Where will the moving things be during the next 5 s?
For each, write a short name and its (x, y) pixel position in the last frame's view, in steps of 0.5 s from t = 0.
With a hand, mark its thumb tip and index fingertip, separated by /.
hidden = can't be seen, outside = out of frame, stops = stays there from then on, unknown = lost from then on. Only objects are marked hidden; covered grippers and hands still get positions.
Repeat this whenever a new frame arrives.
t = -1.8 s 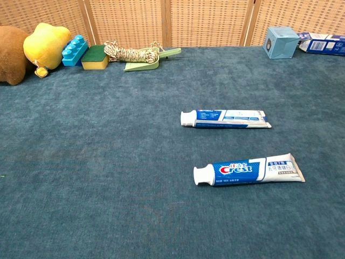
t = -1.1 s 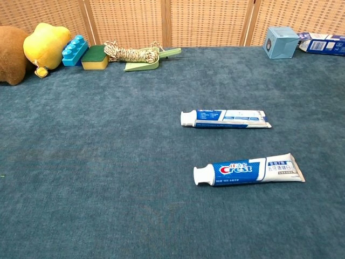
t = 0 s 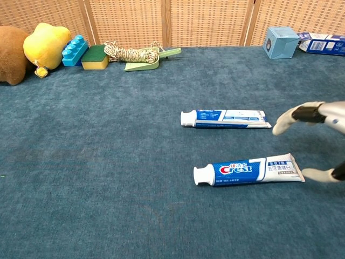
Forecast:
blue and white Crest toothpaste tube: (250, 171) (250, 171) (250, 171) (246, 171) (245, 170) (250, 159) (260, 132) (256, 127) (249, 128) (242, 124) (230, 126)
left robot hand: outside outside outside outside outside outside outside outside (71, 107)/(102, 67) (112, 107)/(144, 73) (132, 112)/(163, 77)
right robot hand: (303, 172)/(274, 133) (289, 183)/(266, 149) (273, 182)/(253, 154) (263, 180)/(251, 158) (257, 177)/(250, 160) (263, 165)/(258, 147) (274, 139)/(269, 120) (272, 136)/(264, 115) (265, 136)/(257, 115) (258, 132)/(251, 112) (245, 134)/(238, 114)

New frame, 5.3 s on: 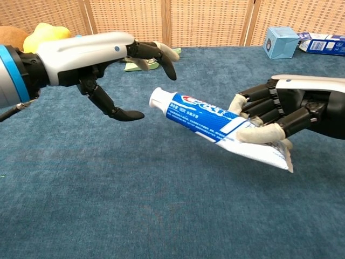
blue and white Crest toothpaste tube: (222, 128) (217, 130) (217, 132) (218, 135) (221, 138) (226, 141) (228, 146) (231, 145) (259, 150) (275, 155) (278, 156)
left robot hand: (143, 115)/(175, 79) (154, 114)/(178, 90) (157, 113)/(174, 94) (156, 114)/(168, 96) (153, 115)/(163, 99) (152, 112)/(160, 102) (154, 99)/(160, 106) (142, 89)/(156, 91) (49, 47)/(70, 45) outside outside
right robot hand: (238, 135)/(231, 115) (233, 138)/(226, 118) (233, 142)/(226, 120) (234, 145)/(228, 125) (237, 148)/(232, 128) (240, 150)/(236, 131) (241, 153)/(237, 134) (242, 150)/(239, 132) (269, 152)/(264, 136) (294, 141)/(277, 128) (294, 126)/(274, 104)

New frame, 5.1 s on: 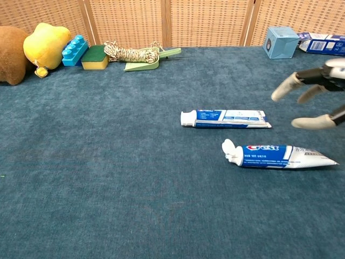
blue and white toothpaste tube: (225, 119) (225, 119) (225, 119) (225, 119) (225, 119) (221, 119) (218, 116) (224, 109) (233, 100) (236, 94) (227, 97)
left robot hand: outside outside outside outside outside outside outside outside outside (68, 80)/(89, 59) (113, 89)/(134, 66)
right robot hand: (293, 123)/(273, 99) (256, 132)/(235, 96) (231, 126)/(221, 103) (234, 125)/(226, 106) (236, 127)/(229, 109) (230, 127)/(226, 111) (223, 123)/(222, 107) (223, 115)/(225, 99) (235, 103)/(237, 90) (241, 95)/(241, 83) (234, 98)/(233, 85)

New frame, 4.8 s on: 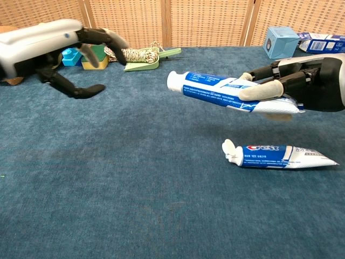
blue and white toothpaste tube: (233, 94) (218, 101) (207, 102) (203, 102) (201, 104) (203, 104) (204, 104) (206, 104) (211, 99) (223, 92) (238, 87)
left robot hand: (104, 87)/(125, 64) (126, 93)/(148, 69) (135, 99)/(156, 77) (139, 100)/(153, 81) (140, 99)/(149, 81) (141, 99)/(148, 81) (140, 98)/(147, 81) (135, 97)/(140, 87) (133, 102)/(129, 95) (131, 104)/(123, 100) outside
right robot hand: (240, 96)/(239, 83) (225, 102)/(224, 88) (214, 104)/(213, 89) (209, 105)/(208, 90) (208, 107)/(208, 92) (212, 108)/(214, 93) (213, 109)/(216, 93) (216, 110)/(221, 93) (218, 103)/(225, 88) (227, 92)/(234, 80) (243, 88)/(249, 75)

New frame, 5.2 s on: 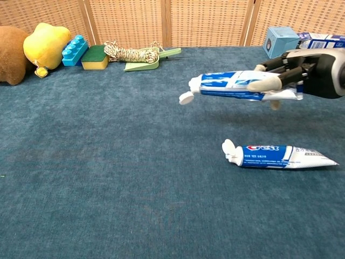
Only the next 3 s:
blue and white toothpaste tube: (244, 86) (261, 97) (259, 114) (258, 124) stops
right robot hand: (249, 87)/(253, 74) (266, 95)/(267, 81) (283, 78)/(273, 75) (321, 56)/(307, 41) outside outside outside

